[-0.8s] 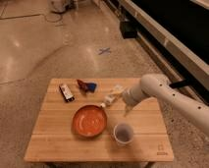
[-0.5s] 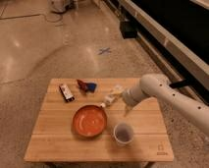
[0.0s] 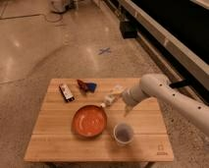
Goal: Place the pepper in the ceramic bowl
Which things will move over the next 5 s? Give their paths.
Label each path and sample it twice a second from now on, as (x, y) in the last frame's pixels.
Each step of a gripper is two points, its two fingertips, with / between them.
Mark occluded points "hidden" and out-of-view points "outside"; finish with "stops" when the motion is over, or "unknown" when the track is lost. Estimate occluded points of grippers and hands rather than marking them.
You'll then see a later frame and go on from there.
robot's right gripper: (122, 113)/(108, 95) (122, 113)/(108, 95) (122, 113)/(108, 95) (122, 113)/(108, 95) (119, 107)/(105, 91) (115, 94)/(100, 81) (109, 85)/(94, 77) (103, 83)/(87, 79) (97, 83)/(80, 81) (92, 83)/(75, 83) (90, 84)/(73, 85)

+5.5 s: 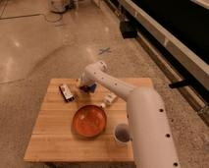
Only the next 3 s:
dark red pepper: (84, 87) (84, 86) (87, 86) (93, 95) (96, 109) (94, 116) (95, 121)
robot's right gripper: (87, 85)/(76, 86) (82, 84)/(80, 84) (86, 82)/(84, 82) (92, 92)/(91, 92) (96, 108)/(93, 108) (99, 114)/(84, 113) (100, 114)/(81, 112)

